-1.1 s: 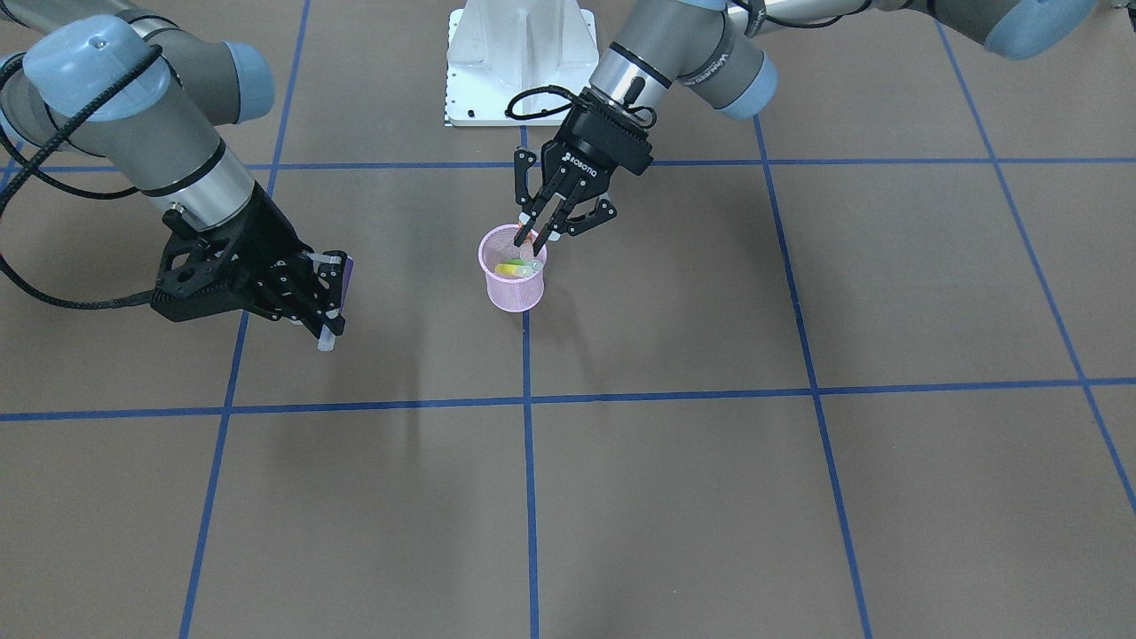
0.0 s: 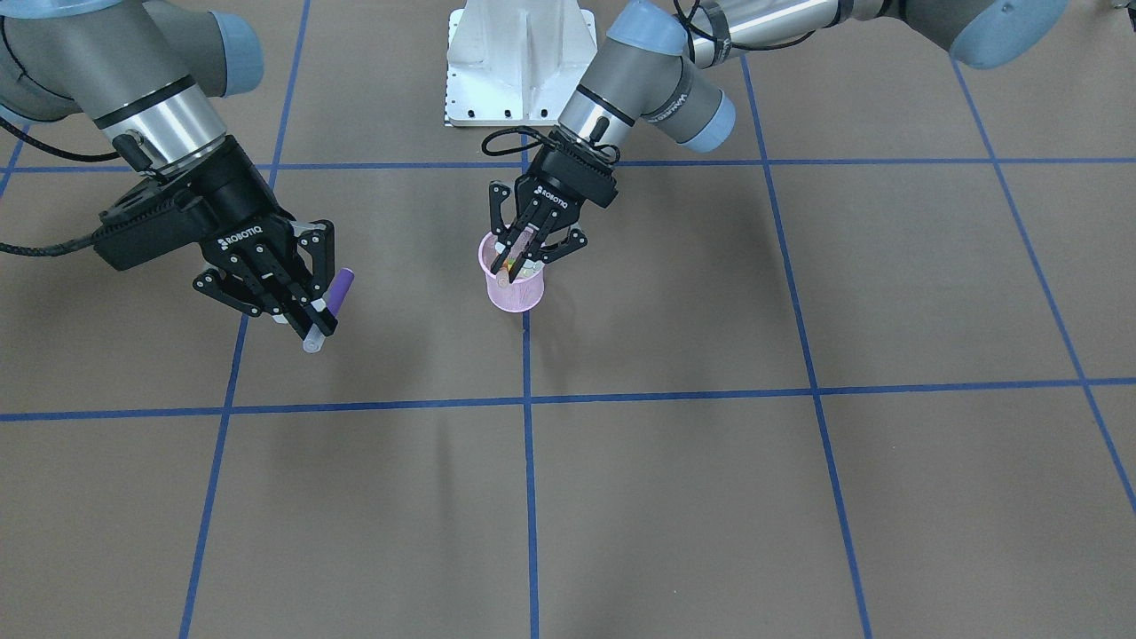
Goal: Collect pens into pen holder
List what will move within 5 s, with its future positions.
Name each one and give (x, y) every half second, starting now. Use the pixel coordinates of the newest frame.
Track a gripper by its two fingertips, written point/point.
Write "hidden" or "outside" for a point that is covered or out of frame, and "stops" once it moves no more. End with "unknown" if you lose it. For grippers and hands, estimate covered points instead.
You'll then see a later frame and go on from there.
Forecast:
purple pen: (328, 311) (365, 297) (401, 284) (439, 270) (485, 248) (513, 246) (513, 271) stops
orange pen: (522, 254) (516, 261) (509, 269) (504, 275) stops
robot's left gripper: (502, 274)/(491, 267) (512, 263)/(471, 237) (557, 262)/(496, 221) (677, 319)/(609, 284) (777, 344)/(703, 316) (820, 353)/(748, 330) (824, 358)/(753, 336) (834, 361)/(762, 341) (939, 366)/(858, 346) (1134, 339)/(1040, 326) outside
robot's right gripper: (332, 332)/(317, 338) (335, 324)/(319, 330) (357, 310)/(341, 318) (454, 280)/(439, 288) (510, 254)/(496, 261) (528, 244)/(515, 251) (537, 242)/(516, 253) (562, 210)/(496, 243) (483, 231)/(407, 259) (315, 239)/(226, 258) (103, 266)/(4, 273)

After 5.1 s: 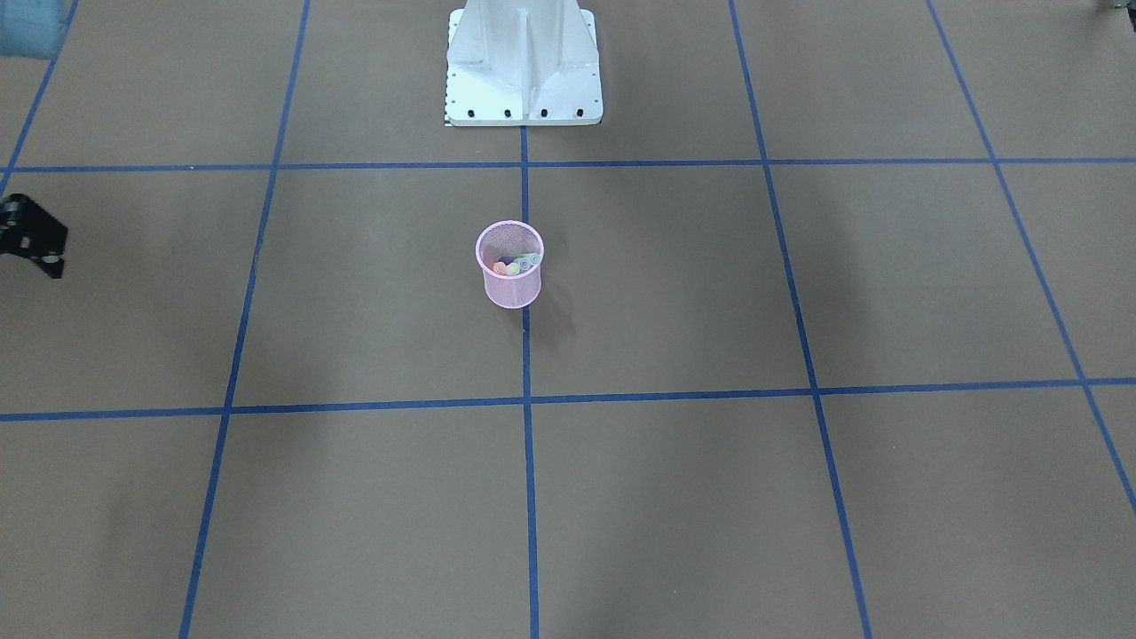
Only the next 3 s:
robot's right gripper: (56, 273)/outside outside outside outside outside outside outside

